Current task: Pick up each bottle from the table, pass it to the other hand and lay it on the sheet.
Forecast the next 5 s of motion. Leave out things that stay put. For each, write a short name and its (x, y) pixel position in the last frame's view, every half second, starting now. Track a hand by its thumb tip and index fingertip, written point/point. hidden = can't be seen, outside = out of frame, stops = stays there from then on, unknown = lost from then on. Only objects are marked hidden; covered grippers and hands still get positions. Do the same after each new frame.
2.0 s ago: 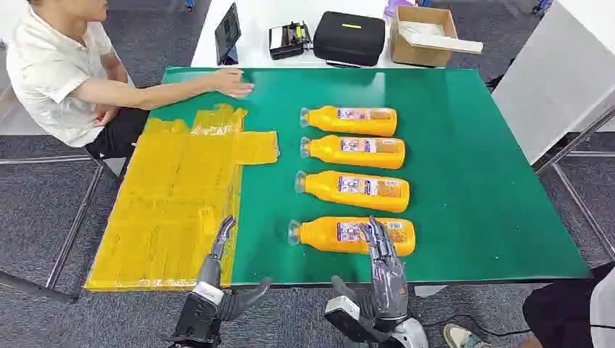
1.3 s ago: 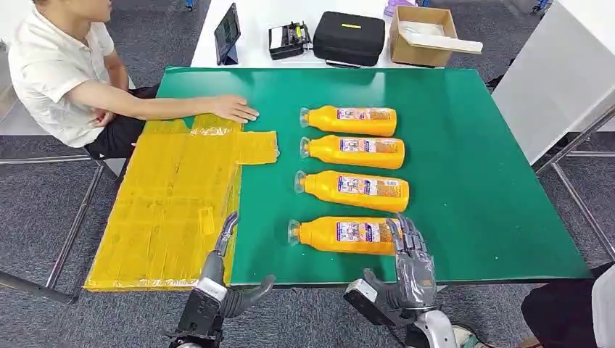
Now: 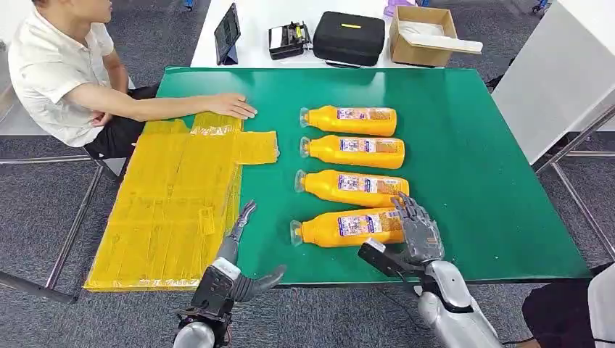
orange detergent bottle: (354, 228) (354, 228) (337, 228) (336, 225) (338, 223) (338, 228) (318, 221) (290, 216) (246, 232) (235, 232) (234, 230)
left robot hand: (284, 267)/(255, 202) (286, 268)/(258, 205) (289, 269)/(259, 204) (289, 269)/(259, 205) (281, 262)/(248, 202) (262, 244)/(220, 195) (270, 257)/(238, 206) (282, 273)/(262, 218) (278, 256)/(255, 206) (262, 236)/(236, 190) (252, 231)/(237, 193)
right robot hand: (373, 244)/(392, 198) (369, 244)/(388, 197) (347, 249)/(361, 199) (349, 245)/(362, 200) (357, 247)/(369, 207) (365, 257)/(372, 215) (347, 255)/(353, 211) (321, 251)/(326, 206) (293, 262)/(286, 213) (279, 266)/(276, 216) (274, 268)/(274, 217)

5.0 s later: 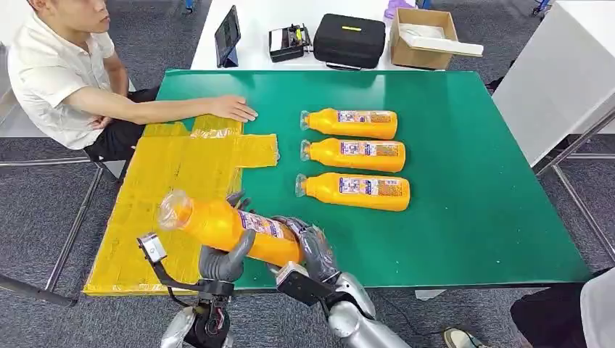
orange detergent bottle: (234, 230) (230, 232) (224, 223) (209, 211) (197, 205) (200, 208) (205, 203) (208, 202) (207, 206) stops
left robot hand: (252, 231)/(237, 193) (250, 236)/(234, 205) (253, 230)/(234, 201) (231, 223)/(224, 190) (213, 221)/(217, 185) (214, 223)/(222, 190) (218, 219)/(229, 187) (230, 216)/(244, 180) (253, 214)/(271, 167) (274, 229)/(296, 178) (304, 257)/(326, 204)
right robot hand: (274, 268)/(274, 217) (266, 280)/(281, 219) (281, 271)/(298, 220) (307, 254)/(337, 202) (326, 241)/(367, 189) (323, 242)/(364, 191) (322, 243)/(360, 191) (331, 243)/(361, 192) (353, 242)/(368, 192) (371, 238)/(380, 188) (369, 228)/(385, 175)
seated person's right hand (left in image): (246, 100)/(258, 114) (246, 100)/(258, 114) (246, 100)/(258, 114) (246, 100)/(258, 114) (246, 100)/(258, 114) (247, 101)/(259, 115) (247, 101)/(259, 116) (250, 103)/(261, 117) (255, 104)/(264, 118) (297, 162)/(311, 166) (311, 180)/(326, 186)
seated person's left hand (right in image): (98, 116)/(92, 125) (100, 112)/(96, 121) (111, 95)/(113, 110) (123, 111)/(127, 126) (133, 124)/(137, 139) (133, 125)/(138, 140) (135, 125)/(139, 141) (135, 125)/(139, 141) stops

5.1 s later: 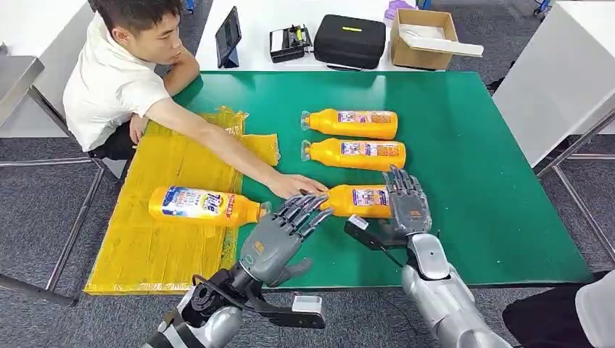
orange detergent bottle: (207, 207) (207, 207) (207, 207) (200, 203) (200, 169) (204, 122) stops
orange detergent bottle: (360, 201) (357, 198) (354, 192) (352, 200) (330, 206) (296, 207) (288, 200) (278, 207) (273, 209) (266, 208) (256, 210)
left robot hand: (310, 262)/(332, 210) (307, 258)/(329, 206) (308, 259)/(328, 205) (308, 243)/(289, 182) (308, 236)/(269, 183) (309, 234)/(265, 197) (308, 234)/(267, 195) (298, 219)/(263, 180) (289, 205)/(269, 176) (282, 205)/(269, 180) (272, 209)/(258, 183)
right robot hand: (368, 226)/(385, 172) (367, 213)/(385, 173) (369, 212)/(380, 178) (366, 228)/(371, 191) (344, 238)/(347, 197) (314, 244)/(314, 197) (308, 243)/(305, 192) (294, 242)/(296, 198) (288, 243)/(291, 201) (304, 236)/(316, 189) (330, 224)/(357, 171)
seated person's right hand (left in image): (313, 184)/(329, 190) (310, 182)/(327, 186) (309, 171)/(319, 180) (244, 180)/(245, 202) (214, 134)/(216, 155) (210, 58)/(219, 69) (225, 55)/(231, 63) (234, 63)/(239, 70) stops

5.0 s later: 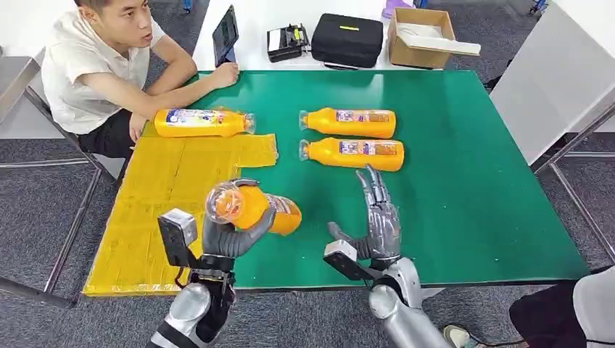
orange detergent bottle: (256, 210) (198, 197) (194, 211) (203, 204) (207, 200) (207, 201) (204, 202) (200, 195) (199, 177) (199, 158) (199, 151)
orange detergent bottle: (355, 153) (355, 153) (355, 153) (355, 153) (359, 165) (368, 186) (369, 188) (368, 187) (367, 186) (366, 186) (363, 183)
left robot hand: (272, 209)/(258, 183) (232, 224)/(235, 184) (229, 234)/(234, 198) (240, 227)/(248, 194) (253, 228)/(268, 189) (272, 243)/(286, 192) (286, 254)/(295, 199) (288, 255)/(297, 201) (291, 255)/(299, 200) (293, 255)/(302, 200) (290, 249)/(286, 198)
right robot hand: (330, 224)/(357, 171) (376, 227)/(395, 177) (383, 219)/(401, 171) (380, 211)/(395, 165) (386, 212)/(398, 164) (401, 210)/(413, 164) (395, 212)/(409, 172) (389, 210)/(399, 171) (389, 207)/(398, 172) (389, 205)/(397, 172) (381, 209)/(392, 175)
seated person's right hand (left in image): (234, 63)/(239, 69) (234, 63)/(240, 70) (234, 63)/(240, 70) (266, 84)/(272, 94) (322, 136)/(321, 151) (331, 163)/(323, 176) (287, 175)/(283, 186) (219, 171)/(217, 186) (206, 107)/(209, 120) (193, 44)/(200, 53) (187, 22)/(196, 30)
bystander's hand: outside outside (598, 137)/(589, 151) (603, 141)/(595, 155) outside outside (608, 65)/(592, 51) (598, 72)/(580, 56) (591, 83)/(575, 68) (585, 94)/(570, 80) outside

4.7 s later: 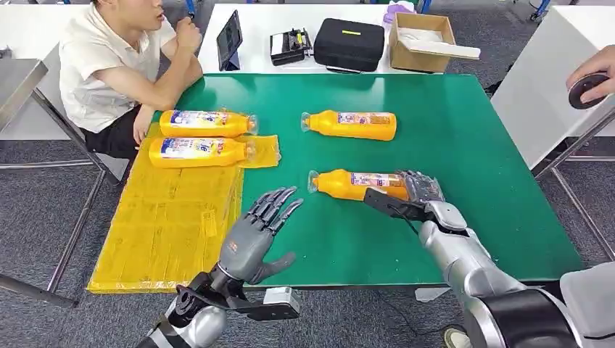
orange detergent bottle: (365, 186) (361, 181) (356, 175) (326, 174) (251, 198) (230, 203) (220, 196) (210, 190) (205, 196) (199, 201) (195, 205)
left robot hand: (294, 255)/(303, 200) (287, 246)/(275, 196) (281, 239)/(253, 195) (282, 239)/(253, 195) (272, 215)/(232, 171) (264, 208)/(231, 166) (249, 202)/(224, 163) (234, 197)/(216, 163) (225, 204)/(214, 168) (215, 211)/(212, 173) (209, 216)/(212, 177)
right robot hand: (389, 204)/(397, 172) (376, 212)/(389, 177) (363, 216)/(381, 180) (338, 215)/(355, 175) (282, 233)/(287, 188) (264, 238)/(269, 191) (264, 250)/(276, 197) (270, 259)/(289, 200) (290, 247)/(314, 191) (311, 235)/(338, 183) (328, 225)/(359, 175)
seated person's right hand (left in image): (187, 18)/(196, 27) (187, 24)/(197, 33) (186, 29)/(197, 37) (186, 28)/(197, 37) (186, 28)/(197, 37) (186, 26)/(197, 36) (186, 26)/(197, 36) (194, 31)/(204, 40) (234, 51)/(237, 62) (274, 71)/(271, 85) (307, 94)/(299, 110)
bystander's hand: (582, 99)/(568, 85) outside outside outside outside outside outside outside outside outside (571, 198)/(561, 217)

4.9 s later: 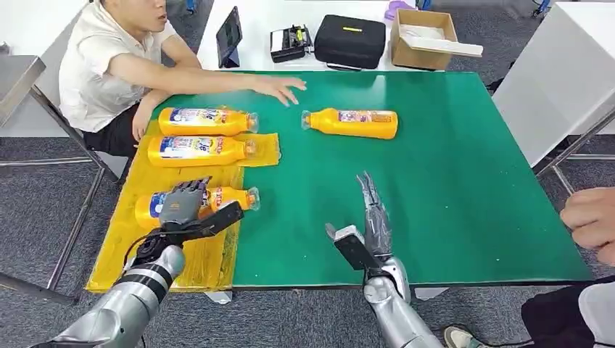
orange detergent bottle: (195, 205) (196, 206) (197, 208) (198, 209) (198, 209) (198, 209) (198, 209) (199, 204) (202, 181) (205, 173) (205, 173)
orange detergent bottle: (351, 122) (352, 151) (353, 180) (353, 197) (352, 196) (351, 193) (351, 190) (347, 191) (339, 193) (313, 188) (266, 186)
left robot hand: (208, 216)/(210, 177) (215, 214)/(219, 175) (222, 213)/(227, 174) (232, 211)/(237, 168) (246, 220)/(246, 166) (260, 238)/(251, 174) (265, 241)/(252, 175) (266, 240)/(246, 173) (263, 234)/(228, 180) (273, 241)/(243, 196) (288, 244)/(258, 200)
right robot hand: (327, 226)/(357, 176) (333, 221)/(364, 171) (340, 216)/(370, 167) (349, 213)/(373, 164) (362, 211)/(375, 168) (370, 210)/(384, 176) (371, 206)/(382, 175) (370, 210)/(380, 180) (358, 228)/(368, 190) (331, 225)/(342, 184) (292, 224)/(302, 180)
seated person's right hand (left in image): (306, 87)/(298, 103) (311, 124)/(301, 139) (317, 162)/(305, 176) (314, 178)/(308, 190) (272, 132)/(276, 143) (198, 56)/(205, 68) (183, 67)/(189, 78) (207, 150)/(205, 167) (204, 142)/(206, 162) (180, 63)/(186, 71) (153, 46)/(161, 50)

